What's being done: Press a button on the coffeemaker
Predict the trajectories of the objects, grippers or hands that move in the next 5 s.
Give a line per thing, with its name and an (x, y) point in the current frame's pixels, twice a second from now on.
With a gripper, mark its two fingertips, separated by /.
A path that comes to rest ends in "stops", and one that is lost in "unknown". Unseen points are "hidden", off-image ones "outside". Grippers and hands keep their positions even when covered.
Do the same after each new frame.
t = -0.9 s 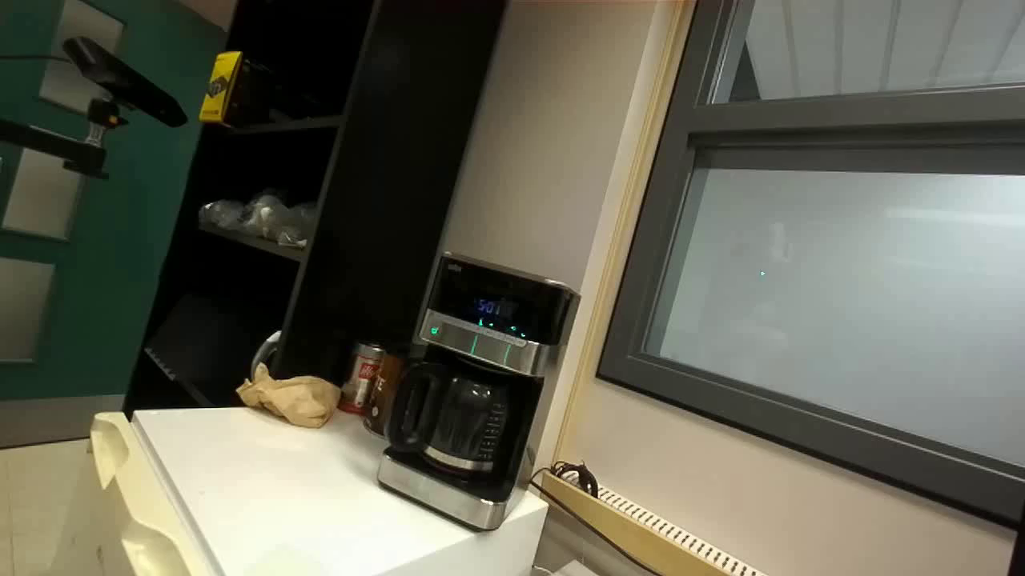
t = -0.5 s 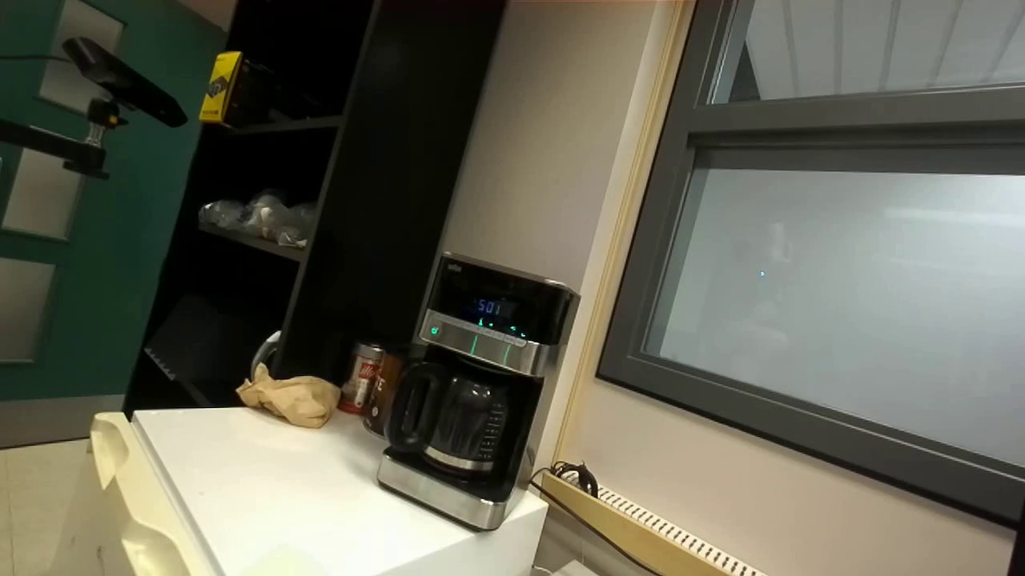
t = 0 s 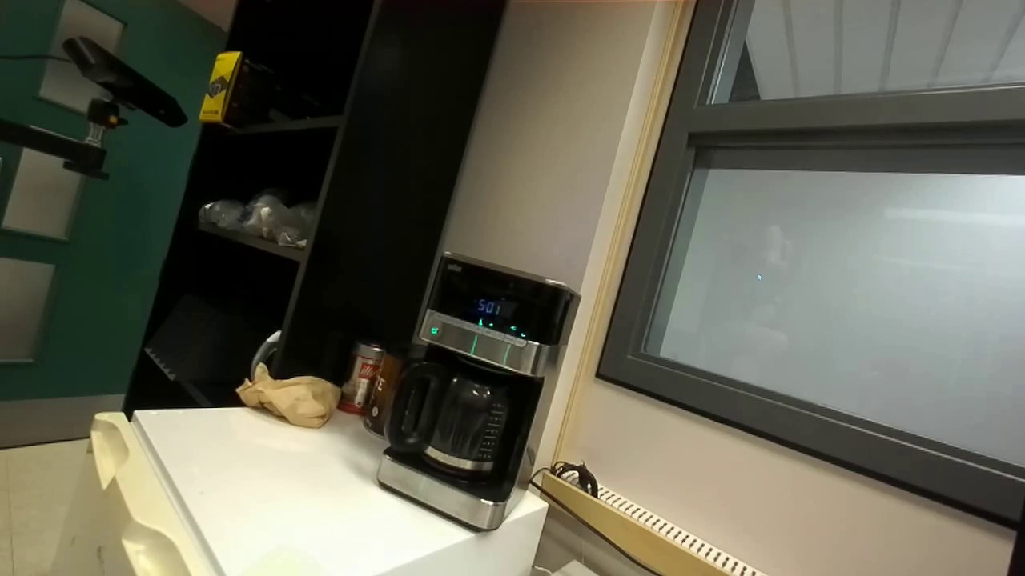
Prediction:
gripper: outside (503, 96)/(357, 111) (551, 220)/(443, 235) (541, 282)/(511, 294) (489, 316)/(488, 316) (482, 323)/(481, 323) (496, 331)/(495, 331) (503, 338)/(502, 338) (507, 344)/(506, 344) stops

